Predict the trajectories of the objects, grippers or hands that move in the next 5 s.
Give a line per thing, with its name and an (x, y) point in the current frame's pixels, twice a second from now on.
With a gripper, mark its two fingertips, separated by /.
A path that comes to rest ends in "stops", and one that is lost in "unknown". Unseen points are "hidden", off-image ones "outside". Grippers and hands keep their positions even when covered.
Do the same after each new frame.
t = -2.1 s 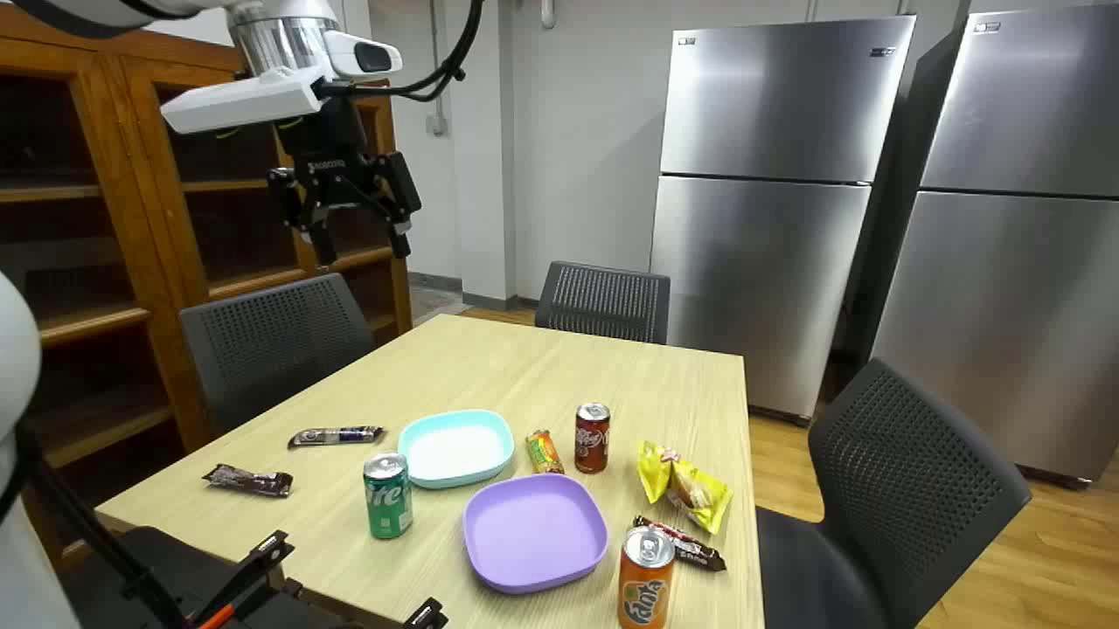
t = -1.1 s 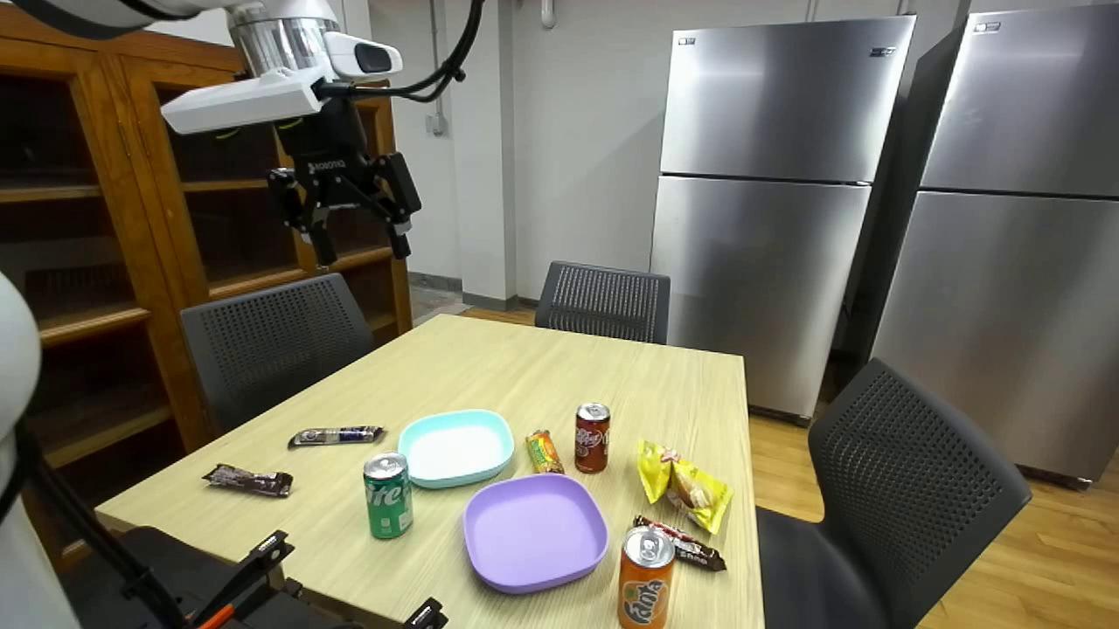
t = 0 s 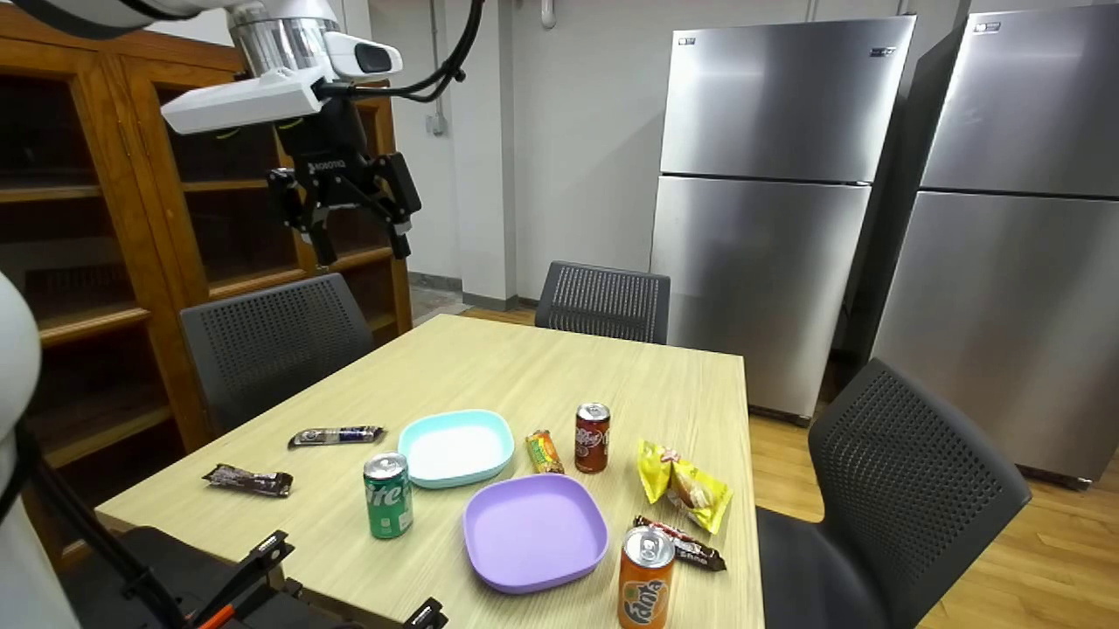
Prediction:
gripper: (405, 256)/(334, 263) (400, 264)/(331, 270) (381, 290)/(323, 290) (368, 310)/(319, 305) (364, 322)/(324, 312) (353, 333)/(323, 320) (341, 359)/(320, 344) (336, 389)/(317, 373) (337, 407)/(321, 391) stops

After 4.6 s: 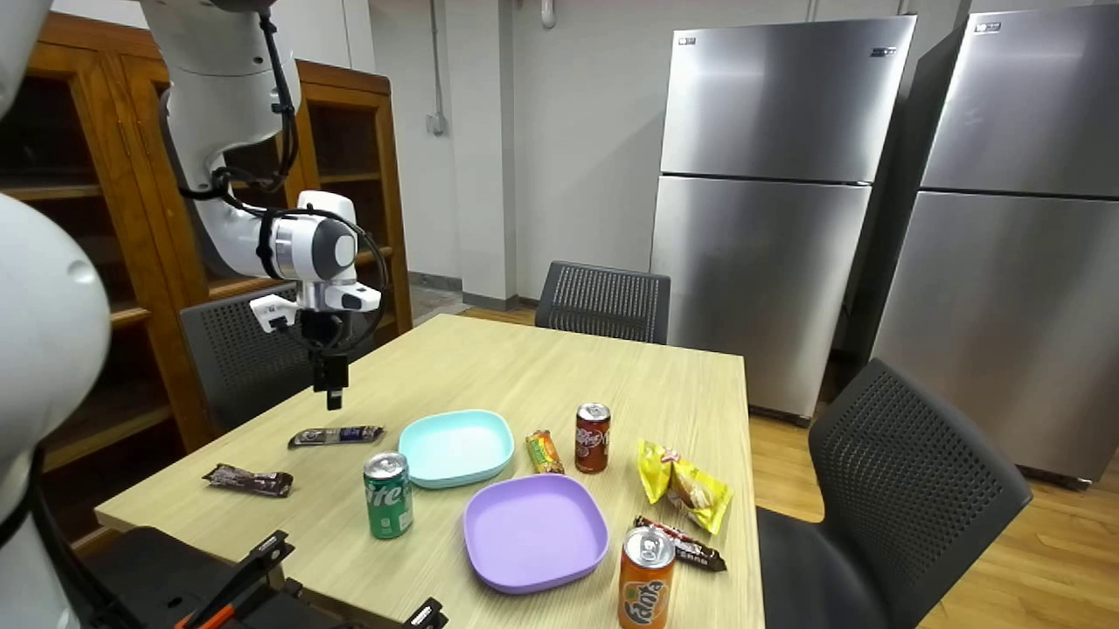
dark blue snack bar: (336, 435) (336, 435) (336, 435) (336, 435) (335, 436) (335, 435) (338, 420) (342, 404) (353, 392) (382, 390) (406, 401)
gripper: (338, 407)/(321, 391) (345, 414)/(329, 398) (347, 429)/(333, 411) (346, 435)/(334, 416) (344, 440)/(332, 421) (340, 442)/(335, 433) (339, 436)/(336, 432) (342, 419)/(338, 415) (353, 392)/(349, 388) (385, 393)/(382, 389) (406, 404)/(404, 400)

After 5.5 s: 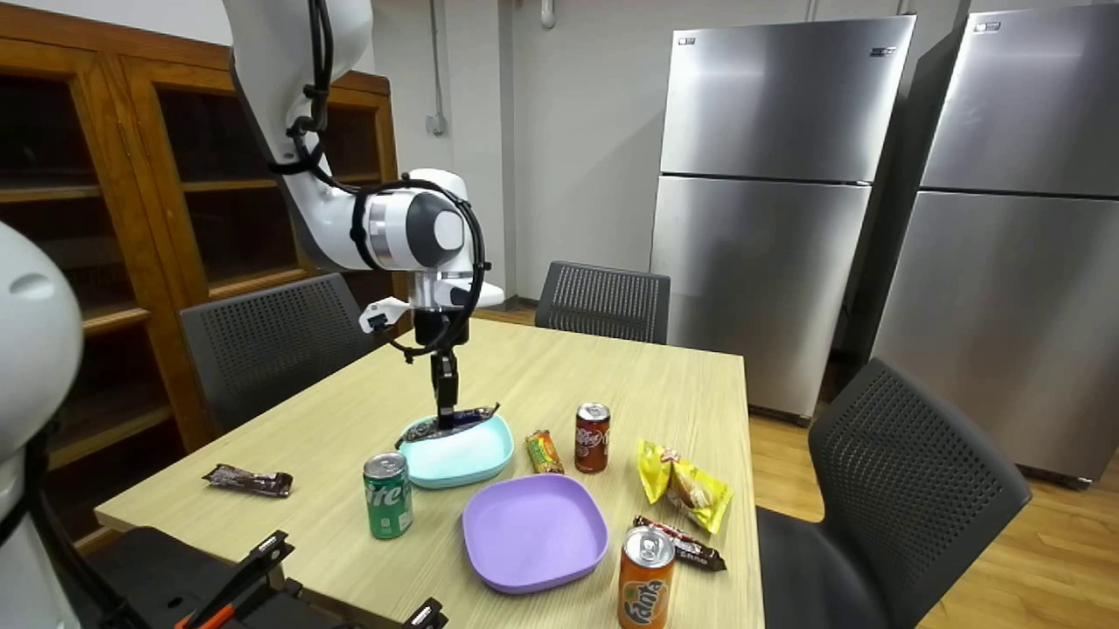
dark blue snack bar: (448, 423) (477, 439) (495, 453) (509, 474) (521, 493) (524, 504) (530, 515) stops
gripper: (447, 428)/(445, 423) (478, 444)/(476, 439) (497, 456)/(495, 451) (513, 481)/(509, 476) (525, 500)/(520, 494) (522, 505)/(516, 497) (520, 481)/(503, 459) (509, 450)/(492, 425) (510, 452)/(493, 427) stops

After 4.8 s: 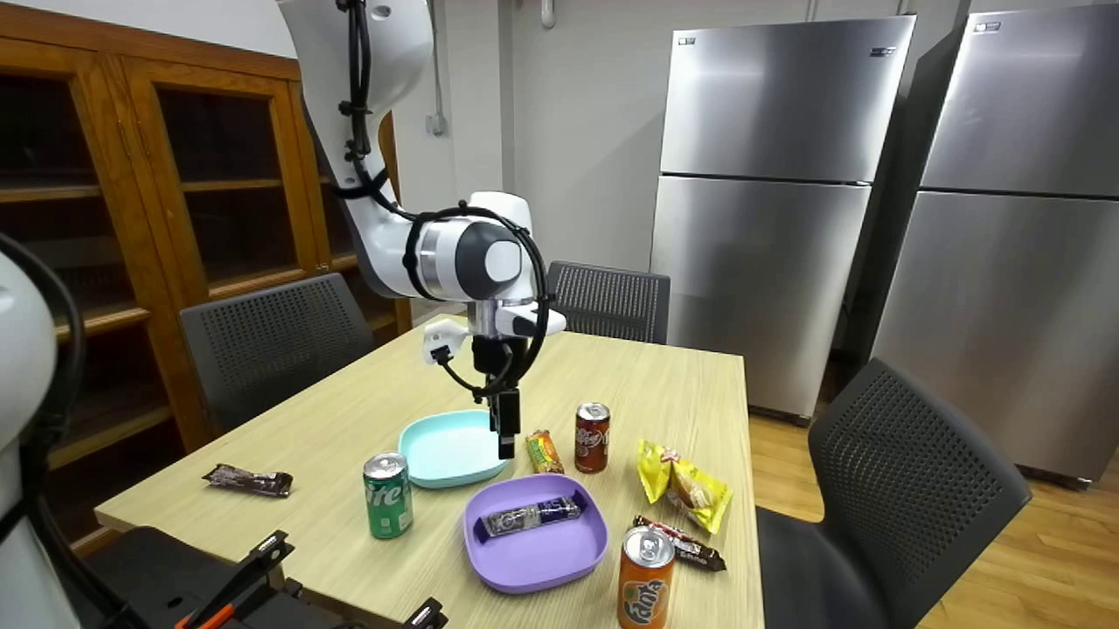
gripper: (509, 457)/(496, 432) (538, 450)/(508, 432) (563, 443)/(523, 434) (563, 444)/(523, 434) (564, 438)/(517, 433) (571, 430)/(518, 435) (560, 433)/(508, 444) (568, 428)/(517, 441) (561, 435)/(511, 450) (566, 438)/(517, 455) (568, 439)/(520, 457)

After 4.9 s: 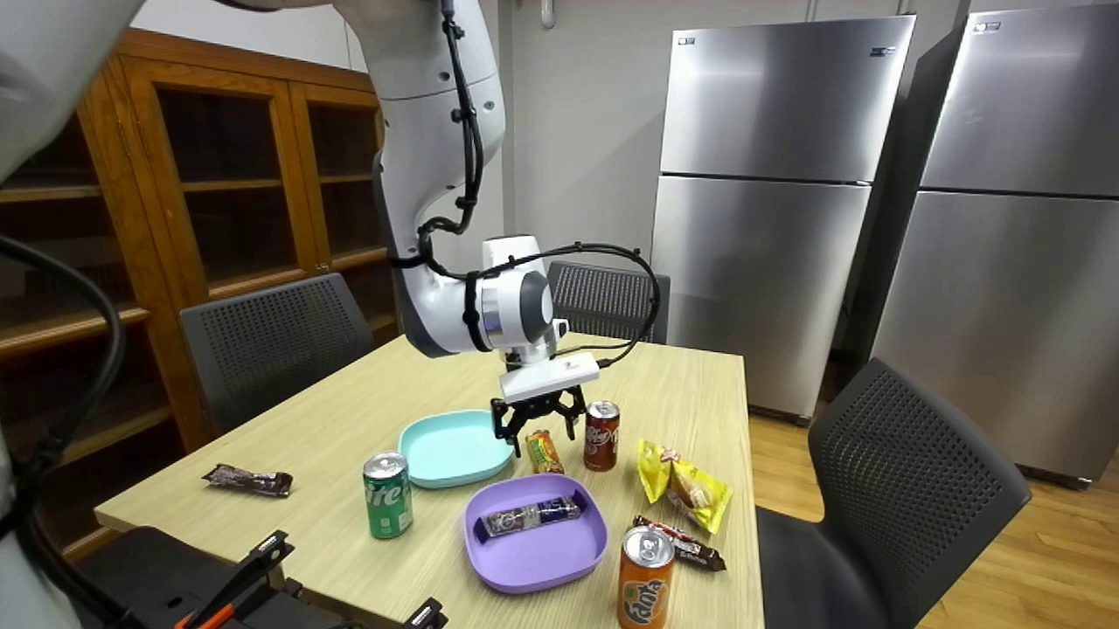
orange and green granola bar: (544, 454) (544, 454) (545, 454) (550, 451) (553, 436) (552, 414) (531, 423) (519, 443) (523, 482) (525, 513) (526, 512)
gripper: (568, 438)/(520, 455) (567, 450)/(519, 467) (564, 459)/(530, 470) (561, 462)/(539, 469) (567, 443)/(545, 449) (567, 420)/(545, 426) (545, 431)/(522, 433) (527, 451)/(505, 449) (528, 494)/(506, 485) (525, 530)/(508, 515) (516, 526)/(502, 509)

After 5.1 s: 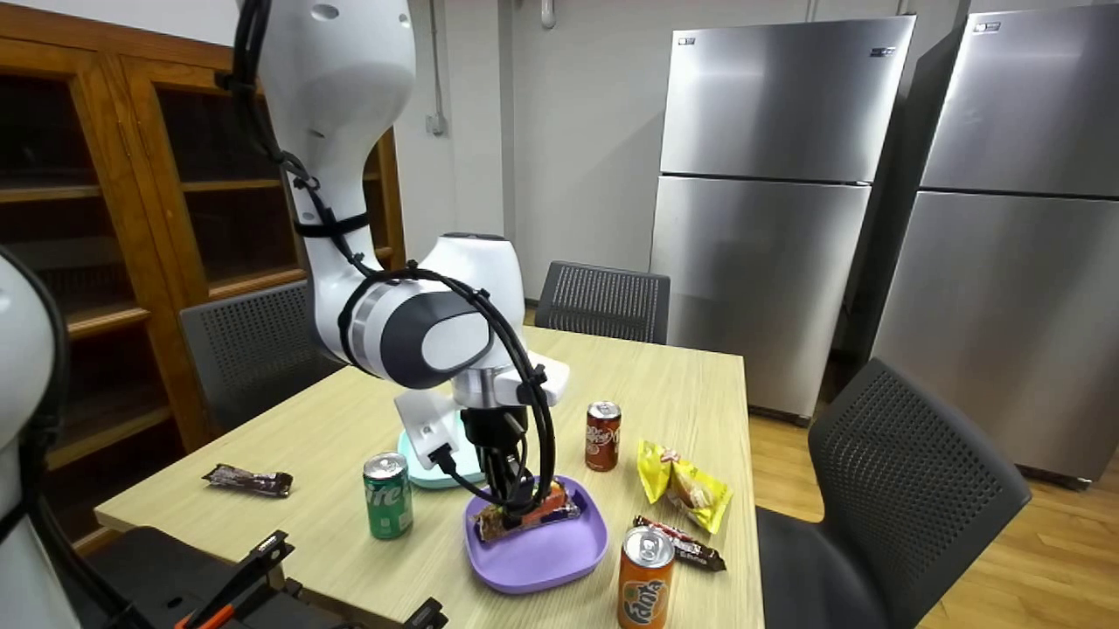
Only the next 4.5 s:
orange and green granola bar: (526, 512) (521, 513) (527, 542) (539, 559) stops
gripper: (514, 525)/(501, 507) (510, 521)/(499, 503) (512, 526)/(495, 492) (532, 525)/(510, 484) (566, 493)/(538, 459) (563, 484)/(535, 452) (565, 481)/(533, 450) (579, 463)/(537, 436) (592, 442)/(548, 418) (604, 440)/(562, 417)

